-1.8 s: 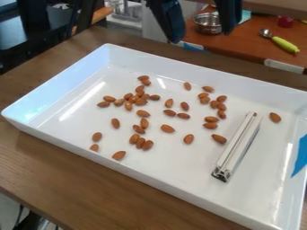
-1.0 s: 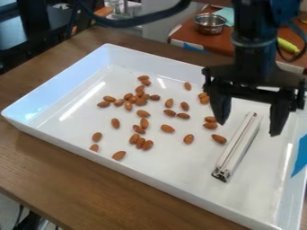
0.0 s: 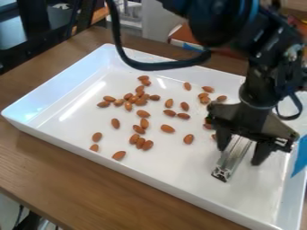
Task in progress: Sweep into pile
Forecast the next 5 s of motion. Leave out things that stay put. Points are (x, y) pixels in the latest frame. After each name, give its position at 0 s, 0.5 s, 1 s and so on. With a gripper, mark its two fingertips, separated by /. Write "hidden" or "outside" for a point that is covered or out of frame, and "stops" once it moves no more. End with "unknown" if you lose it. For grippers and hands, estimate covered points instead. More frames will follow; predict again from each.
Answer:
silver metal bar: (238, 146) (244, 145) (225, 131) (172, 112) (122, 93) (108, 85) (134, 86) (183, 94) (227, 102) (265, 112) (281, 122)
brown almonds: (164, 112) (165, 112) (166, 108) (156, 104) (140, 98) (128, 94) stops
black robot gripper: (222, 149)/(255, 164) (229, 150)/(254, 160) (214, 133)/(236, 141) (162, 114)/(180, 122) (112, 97)/(128, 103) (96, 88)/(112, 94) (122, 89)/(140, 94) (172, 100)/(191, 104) (214, 110)/(235, 116) (250, 121)/(274, 127) (268, 129)/(293, 136)

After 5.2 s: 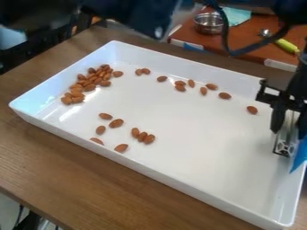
silver metal bar: (288, 126) (280, 125) (243, 117) (196, 102) (165, 91) (135, 80) (111, 70) (135, 44) (188, 73) (190, 122) (178, 143)
brown almonds: (127, 94) (127, 94) (125, 93) (119, 91) (113, 88) (106, 86) (101, 85) stops
black robot gripper: (274, 132)/(300, 139) (266, 130)/(291, 138) (231, 121)/(251, 128) (184, 105)/(203, 112) (153, 92)/(170, 98) (123, 80)/(139, 86) (98, 72)/(115, 77) (122, 48)/(141, 51) (177, 80)/(197, 83) (177, 125)/(199, 131) (166, 145)/(188, 152)

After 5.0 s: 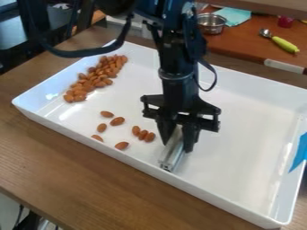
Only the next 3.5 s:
silver metal bar: (178, 143) (148, 133) (126, 122) (105, 111) (86, 104) (100, 102) (171, 99) (242, 119)
brown almonds: (101, 85) (100, 84) (98, 82) (97, 79) (94, 79) stops
black robot gripper: (166, 145)/(188, 152) (135, 136)/(155, 144) (114, 124)/(132, 132) (94, 112)/(111, 121) (74, 106)/(91, 114) (89, 105)/(107, 113) (159, 103)/(180, 110) (228, 123)/(252, 131)

